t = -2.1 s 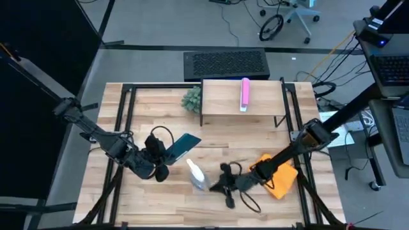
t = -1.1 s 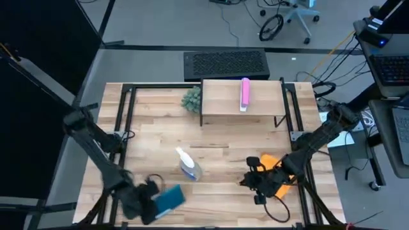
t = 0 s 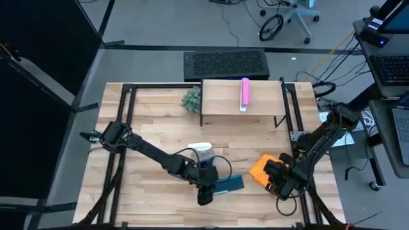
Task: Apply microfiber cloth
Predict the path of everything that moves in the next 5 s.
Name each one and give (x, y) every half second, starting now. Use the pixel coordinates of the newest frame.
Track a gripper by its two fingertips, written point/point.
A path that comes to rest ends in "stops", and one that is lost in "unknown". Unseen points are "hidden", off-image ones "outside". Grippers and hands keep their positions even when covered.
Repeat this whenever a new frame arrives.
teal tablet: (227, 185) (231, 184) (233, 182) (236, 180) (235, 183) (236, 173) (238, 169) (238, 169) (233, 180) (232, 182) (235, 179)
orange microfiber cloth: (273, 176) (269, 187) (240, 191) (242, 195) (248, 178) (257, 196) (236, 187) (238, 181) (236, 182) (248, 184) (268, 185)
left gripper: (220, 187)/(220, 184) (224, 187)/(224, 184) (226, 185)/(225, 182) (229, 186)/(228, 183) (230, 190)/(228, 187) (233, 182)/(231, 179) (233, 179)/(231, 176) (233, 178)/(231, 176) (229, 188)/(228, 185) (229, 190)/(228, 186) (230, 185)/(229, 182)
right gripper: (266, 186)/(269, 176) (266, 181)/(267, 180) (243, 183)/(244, 181) (243, 188)/(243, 187) (248, 182)/(249, 180) (256, 192)/(257, 190) (238, 176)/(239, 174) (242, 172)/(243, 169) (240, 171)/(241, 168) (253, 176)/(254, 170) (275, 184)/(276, 173)

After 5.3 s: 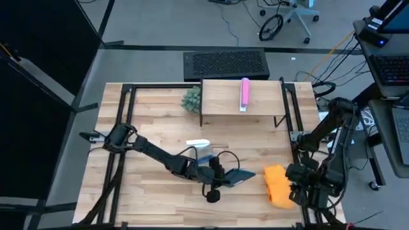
teal tablet: (237, 178) (237, 178) (238, 178) (244, 181) (247, 176) (244, 170) (239, 167) (234, 163) (230, 160) stops
left gripper: (231, 183)/(230, 180) (231, 182)/(230, 179) (231, 181)/(230, 178) (228, 186)/(228, 177) (225, 184)/(225, 173) (218, 180)/(217, 167) (218, 180)/(217, 168) (217, 180)/(216, 168) (218, 180)/(216, 169) (223, 184)/(221, 173) (225, 185)/(223, 176)
right gripper: (289, 189)/(289, 175) (266, 184)/(266, 174) (243, 179)/(243, 174) (254, 181)/(254, 179) (258, 179)/(259, 176) (258, 175)/(259, 171) (255, 181)/(257, 177) (253, 186)/(254, 184) (248, 189)/(250, 186) (240, 181)/(242, 178) (245, 183)/(246, 181)

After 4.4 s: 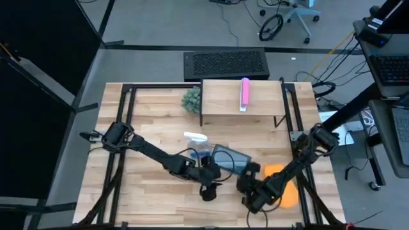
left gripper: (223, 184)/(220, 172) (224, 185)/(223, 175) (226, 185)/(225, 178) (202, 173)/(201, 171) (184, 148)/(184, 146) (178, 142)/(178, 140) (171, 137)/(171, 135) (168, 134)/(168, 132) (167, 133)/(167, 131) (163, 136)/(163, 134) (162, 137)/(162, 135)
right gripper: (239, 180)/(241, 178) (244, 183)/(245, 180) (249, 185)/(249, 183) (246, 168)/(246, 166) (245, 151)/(245, 149) (247, 145)/(247, 143) (249, 139)/(249, 137) (254, 140)/(254, 138) stops

